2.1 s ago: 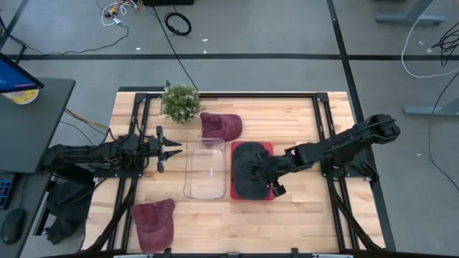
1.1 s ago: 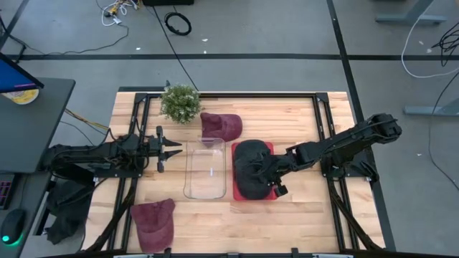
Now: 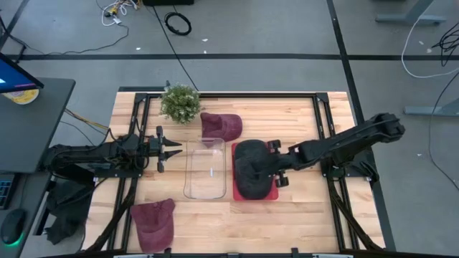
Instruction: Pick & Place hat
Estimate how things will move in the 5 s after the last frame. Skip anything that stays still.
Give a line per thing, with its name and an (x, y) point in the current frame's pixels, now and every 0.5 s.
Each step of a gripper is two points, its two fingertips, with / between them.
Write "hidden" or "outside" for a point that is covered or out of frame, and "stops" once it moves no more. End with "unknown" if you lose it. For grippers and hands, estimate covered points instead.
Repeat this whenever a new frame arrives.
black cap: (254, 169) (251, 170) (253, 171) (251, 171) (249, 171) (251, 171) (251, 170) (255, 169) (265, 166) stops
red tray: (255, 171) (252, 172) (255, 173) (252, 173) (250, 172) (252, 171) (252, 170) (255, 169) (265, 167) stops
robot's right gripper: (269, 167)/(268, 162) (265, 167)/(264, 166) (268, 167)/(268, 165) (256, 158)/(256, 156) (251, 157)/(251, 156) (253, 155)/(253, 153) (254, 168)/(254, 167) (260, 168)/(260, 166) (271, 167)/(271, 165) (270, 167)/(270, 165) (269, 162)/(269, 160)

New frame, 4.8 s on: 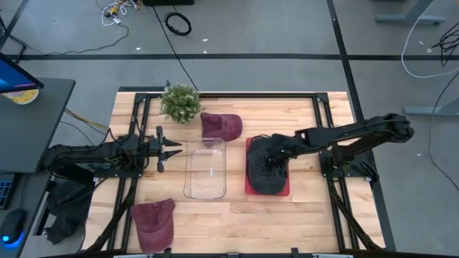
robot's right gripper: (268, 163)/(268, 162) (273, 157)/(273, 155) (282, 150)/(282, 148) (290, 144)/(290, 142) (308, 142)/(307, 140) (304, 145)/(304, 143) (292, 148)/(292, 146) (288, 159)/(288, 157) stops

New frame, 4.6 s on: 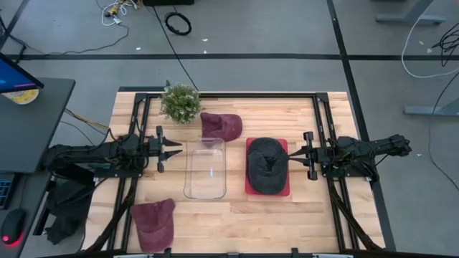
robot's left gripper: (182, 145)/(183, 150) (182, 152)/(182, 156) (181, 140)/(181, 143) (166, 153)/(162, 158) (147, 168)/(141, 174) (147, 204)/(140, 210) (182, 236)/(177, 243) (177, 242)/(175, 249) (153, 234)/(154, 240) (148, 231)/(150, 237) (150, 224)/(152, 235)

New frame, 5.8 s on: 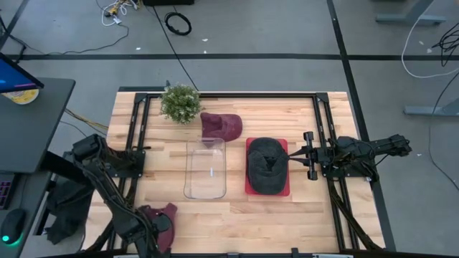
maroon cap: (156, 227) (174, 207) (192, 187) (210, 167) (206, 172) stops
robot's left gripper: (152, 237)/(152, 238) (164, 223)/(164, 224) (195, 183)/(195, 184) (208, 176)/(208, 176) (203, 179)/(203, 180) (204, 181)/(205, 184) (204, 179)/(206, 185) (214, 161)/(216, 166) (233, 143)/(237, 148) (229, 124)/(232, 128) (223, 120)/(227, 123)

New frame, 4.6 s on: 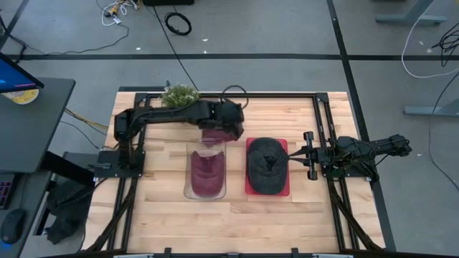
maroon cap: (221, 128) (221, 128) (223, 125) (226, 123) (229, 128) (233, 142) (228, 160) (219, 169) (213, 170) (207, 171) (204, 172)
robot's left gripper: (226, 121)/(229, 124) (223, 120)/(227, 123) (222, 126)/(226, 128) (224, 131)/(224, 132) (235, 121)/(235, 121) (227, 145)/(227, 145) (218, 172)/(218, 172) (212, 180)/(212, 180) (208, 175)/(208, 175) (197, 177)/(197, 177) (200, 184)/(200, 184)

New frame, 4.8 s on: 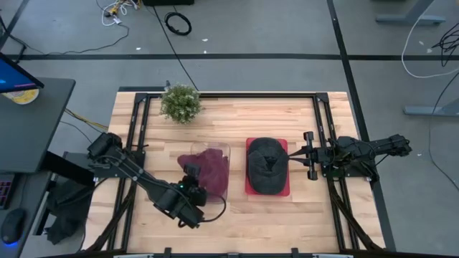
robot's left gripper: (198, 181)/(198, 181) (199, 180)/(199, 180) (199, 183)/(199, 183) (200, 180)/(200, 181) (203, 178)/(202, 181) (199, 176)/(198, 178) (194, 168)/(194, 170) (192, 161)/(192, 162) (197, 163)/(197, 165) stops

